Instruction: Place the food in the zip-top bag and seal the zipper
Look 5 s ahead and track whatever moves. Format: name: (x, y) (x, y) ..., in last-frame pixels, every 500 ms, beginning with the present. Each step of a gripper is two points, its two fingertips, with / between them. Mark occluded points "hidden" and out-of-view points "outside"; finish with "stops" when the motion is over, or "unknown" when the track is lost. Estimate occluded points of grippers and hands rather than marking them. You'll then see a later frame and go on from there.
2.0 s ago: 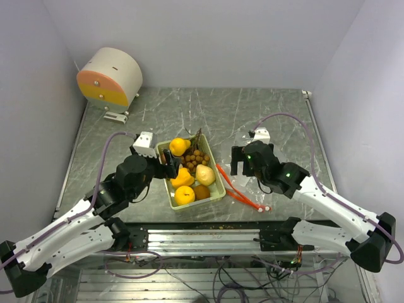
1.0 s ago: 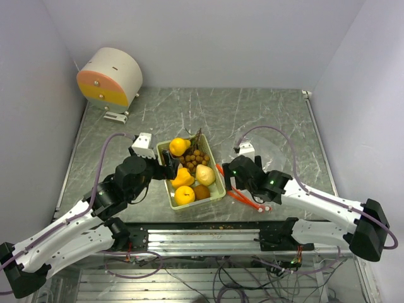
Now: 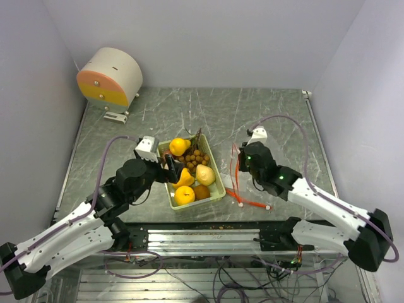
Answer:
clear zip-top bag with orange zipper: (255, 163) (243, 153) (240, 150) (238, 142) (235, 137) (193, 134) (146, 136) (144, 142) (122, 137) (116, 136) (118, 136)
robot's left gripper: (163, 159)/(182, 164) (199, 152)/(213, 160) (211, 152)/(223, 158) (213, 153)/(223, 158) (214, 154)/(214, 154) (171, 143)/(171, 143) (130, 151)/(130, 151) (131, 160)/(131, 160) (108, 159)/(108, 159) stops
robot's right gripper: (239, 155)/(240, 155) (229, 143)/(230, 143) (226, 142)/(227, 142) (225, 140)/(226, 140) (227, 142)/(227, 142) (223, 143)/(228, 142) (200, 151)/(212, 139) (194, 147)/(211, 142) (177, 140)/(194, 138) (169, 147)/(186, 144) (180, 154)/(192, 151)

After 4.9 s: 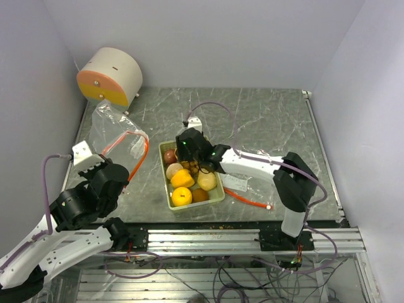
clear zip-top bag with orange zipper: (117, 136) (129, 141) (138, 145) (145, 148) (148, 156) (143, 156) (128, 156) stops
yellow lemon-like fruit: hidden (178, 167) (172, 165) (163, 160) hidden (135, 166) (123, 168) (122, 169) (122, 170) (123, 172) (124, 172)
robot's left gripper: (108, 159)/(108, 159) (118, 160)/(118, 160) (129, 159)/(129, 159) (138, 161)/(138, 161) (146, 162)/(146, 162) (137, 164)/(137, 164) (120, 164)/(120, 164) (118, 164)/(118, 164) (117, 165)/(117, 165) (119, 166)/(119, 166) (121, 167)/(121, 167)
robot's right gripper: (179, 153)/(191, 150) (180, 161)/(190, 153) (169, 178)/(169, 166) (155, 164)/(160, 155) (153, 151)/(170, 140) (179, 158)/(198, 147) (180, 179)/(199, 171) (173, 183)/(191, 175) (178, 172)/(181, 171) (184, 166)/(185, 166) (178, 177)/(199, 167)

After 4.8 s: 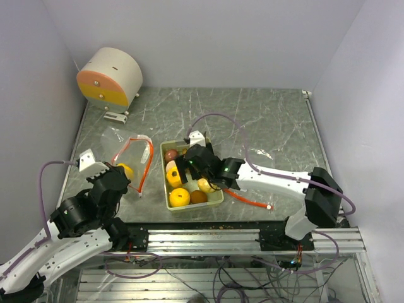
clear zip-top bag with orange zipper: (127, 158) (127, 158) (127, 158) (127, 159) (132, 161) (136, 164) (138, 168) (141, 173) (138, 174) stops
yellow lemon-like fruit: (124, 172) (125, 173) (125, 173) (125, 173) (128, 174) (134, 178) (137, 186) (137, 193) (135, 194) stops
yellow bell pepper: (175, 177) (177, 179) (179, 178) (178, 165) (161, 157) (147, 156) (140, 161) (134, 171) (131, 173) stops
round yellow apple: (179, 198) (179, 198) (179, 198) (179, 198) (179, 198) (179, 198) (179, 198) (179, 198) (180, 199) (181, 198) (166, 173)
robot's left gripper: (121, 167)/(121, 167) (121, 167)/(121, 167) (121, 167)/(121, 167) (121, 167)/(121, 167) (127, 168)/(127, 168) (131, 169)/(131, 169) (134, 168)/(134, 168) (130, 170)/(130, 170) (127, 171)/(127, 171) stops
robot's right gripper: (180, 172)/(201, 163) (172, 182)/(191, 171) (171, 184)/(189, 173) (173, 172)/(186, 165) (152, 164)/(161, 151) (139, 161)/(149, 151) (140, 170)/(157, 154) (164, 171)/(182, 156) (175, 204)/(192, 190) (175, 202)/(187, 192) (167, 182)/(181, 169)

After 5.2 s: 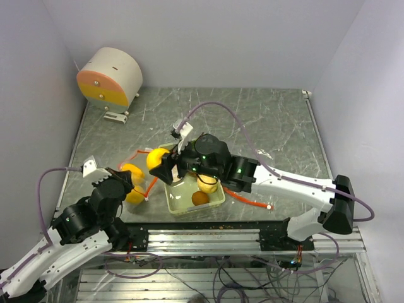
round yellow apple: (158, 160) (150, 165) (147, 175) (150, 174) (147, 175) (146, 175) (146, 176) (147, 176) (147, 178) stops
pale yellow pear: (207, 183) (207, 183) (207, 183) (207, 183) hidden hidden hidden (161, 162) (151, 167) (152, 173) (154, 174)
robot's right gripper: (152, 170)/(165, 155) (143, 176)/(158, 160) (150, 167)/(169, 151) (186, 179)/(208, 168) (194, 188)/(215, 177) (196, 190)/(215, 180) (193, 181)/(209, 173) (154, 173)/(165, 160) (141, 176)/(152, 164) (141, 176)/(157, 161) (155, 165)/(173, 153)

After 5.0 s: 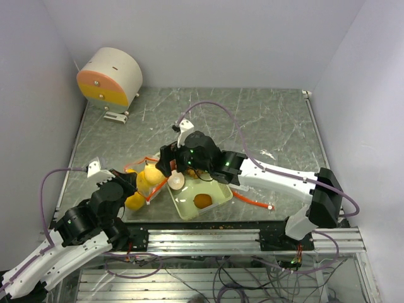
clear zip-top bag with orange zipper: (143, 182) (143, 183) (141, 183) (141, 183) (142, 183) (142, 183) (143, 177) (144, 171) (139, 161) (138, 155) (137, 151)
yellow lemon-like fruit: (134, 201) (133, 201) (130, 202) (129, 201) (128, 200) (128, 199) (137, 196) (146, 191) (149, 181) (150, 175) (151, 171)
yellow bell pepper: (132, 179) (131, 180) hidden hidden hidden hidden hidden (143, 180) (145, 172) (145, 164) (145, 159)
round yellow apple: (146, 180) (145, 180) (143, 182) (143, 183) (145, 182) (145, 182) (147, 178) (149, 174) (145, 165) (143, 160) (141, 156)
pale yellow pear: (154, 174) (154, 174) (151, 176) (152, 176) (156, 175) (155, 174) (151, 169) (147, 164) (136, 153) (138, 144) (139, 137)
robot's left gripper: (134, 173)/(134, 173) (135, 173)/(135, 173) (135, 174)/(135, 174) (140, 172)/(140, 172) (142, 172)/(142, 172) (143, 172)/(143, 172) (143, 171)/(143, 171) (129, 168)/(130, 167) (115, 168)/(124, 161) (107, 165)/(124, 155) (127, 168)/(140, 164)
robot's right gripper: (157, 165)/(175, 154) (168, 170)/(180, 165) (164, 175)/(175, 169) (159, 178)/(166, 174) (166, 181)/(175, 177) (166, 180)/(174, 177) (166, 180)/(168, 179) (161, 164)/(161, 164) (148, 154)/(149, 153) (150, 144)/(150, 144) (146, 135)/(147, 135)

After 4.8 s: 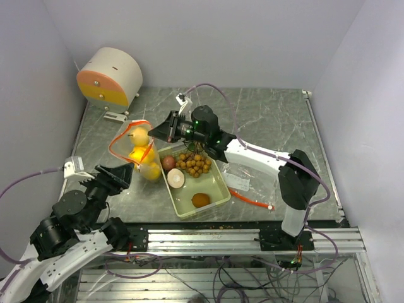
clear zip-top bag with orange zipper: (137, 150) (137, 151) (137, 152) (136, 151) (138, 152) (140, 159) (146, 169) (151, 177) (156, 181) (158, 184) (158, 185)
yellow lemon-like fruit: (150, 171) (152, 172) (153, 174) (152, 173) (153, 175) (148, 185) (144, 196) (142, 204) stops
yellow bell pepper: (145, 158) (145, 160) (145, 161) (143, 160) (144, 161) (144, 171) (144, 178) (145, 184) (151, 189) stops
round yellow apple: (141, 155) (142, 157) (143, 158) (142, 157) (143, 158) (147, 167) (152, 179) (157, 188) (159, 190) stops
pale yellow pear: (140, 137) (139, 138) (138, 140) (138, 139) (139, 140) (146, 148) (156, 158) (164, 166) (168, 170) (171, 173) (173, 177)
robot's left gripper: (120, 167)/(132, 163) (141, 170)/(152, 167) (134, 169)/(150, 166) (135, 175)/(147, 171) (134, 166)/(145, 162) (137, 159)/(138, 159) (131, 161)/(131, 161) (146, 174)/(146, 174) (154, 179)/(154, 179) (154, 181)/(154, 182) (151, 183)/(152, 183)
robot's right gripper: (149, 134)/(149, 134) (144, 137)/(145, 137) (147, 136)/(147, 136) (146, 129)/(146, 129) (146, 132)/(147, 132) (151, 142)/(153, 142) (165, 156)/(171, 138) (167, 174)/(161, 149) (164, 186)/(151, 164) (152, 177)/(140, 156) (158, 183)/(157, 182)

